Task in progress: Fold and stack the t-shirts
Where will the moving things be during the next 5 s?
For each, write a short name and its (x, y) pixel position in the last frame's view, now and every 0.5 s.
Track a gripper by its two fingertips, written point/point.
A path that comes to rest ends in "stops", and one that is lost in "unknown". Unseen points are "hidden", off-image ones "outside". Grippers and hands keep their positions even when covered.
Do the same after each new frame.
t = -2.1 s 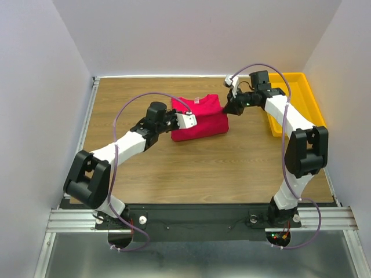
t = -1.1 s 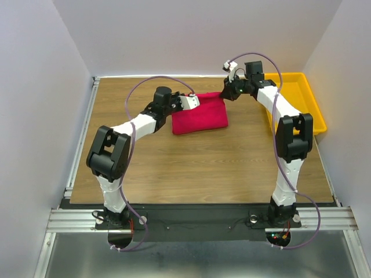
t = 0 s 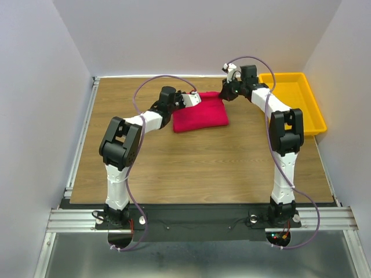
robot's left gripper: (178, 97)/(178, 97) (177, 96)/(177, 96) (178, 95)/(178, 95) (177, 96)/(177, 97) (166, 77)/(176, 86) (179, 82)/(189, 86) (181, 100)/(190, 101) (178, 98)/(187, 98) (181, 92)/(189, 92) (178, 97)/(184, 95) (174, 97)/(180, 95)
robot's right gripper: (220, 96)/(220, 96) (220, 95)/(220, 95) (219, 96)/(219, 96) (218, 95)/(220, 94) (218, 88)/(226, 85) (209, 97)/(211, 96) (213, 92)/(215, 92) (219, 91)/(221, 91) (222, 88)/(226, 87) (216, 113)/(218, 112) (217, 116)/(219, 116)

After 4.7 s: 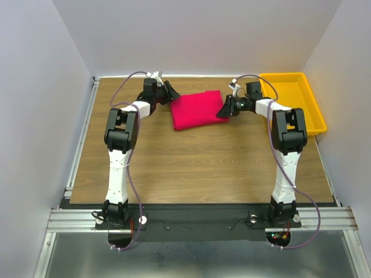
red t-shirt: (199, 110) (199, 110) (199, 110) (199, 110) (199, 110) (183, 112) (159, 112) (131, 112) (128, 112) (125, 112) (125, 112)
robot's left gripper: (174, 98)/(180, 96) (172, 93)/(179, 92) (168, 103)/(175, 101) (167, 123)/(177, 119) (177, 123)/(184, 120) (174, 122)/(174, 122) (128, 118)/(128, 118) (107, 121)/(107, 121) (90, 115)/(99, 112) (105, 100)/(106, 99) (128, 116)/(128, 116)
robot's right gripper: (216, 116)/(218, 115) (217, 105)/(220, 104) (231, 121)/(236, 118) (232, 134)/(237, 130) (235, 133)/(240, 129) (237, 132)/(243, 128) (238, 131)/(243, 128) (238, 132)/(243, 129) stops

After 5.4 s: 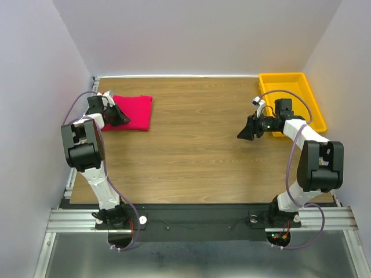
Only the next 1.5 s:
robot's left gripper: (130, 120)/(130, 120) (112, 92)/(120, 91) (108, 114)/(126, 113) (120, 123)/(138, 124)
robot's right gripper: (237, 136)/(242, 132) (238, 137)/(243, 133) (253, 122)/(270, 115) (271, 123)/(291, 126)

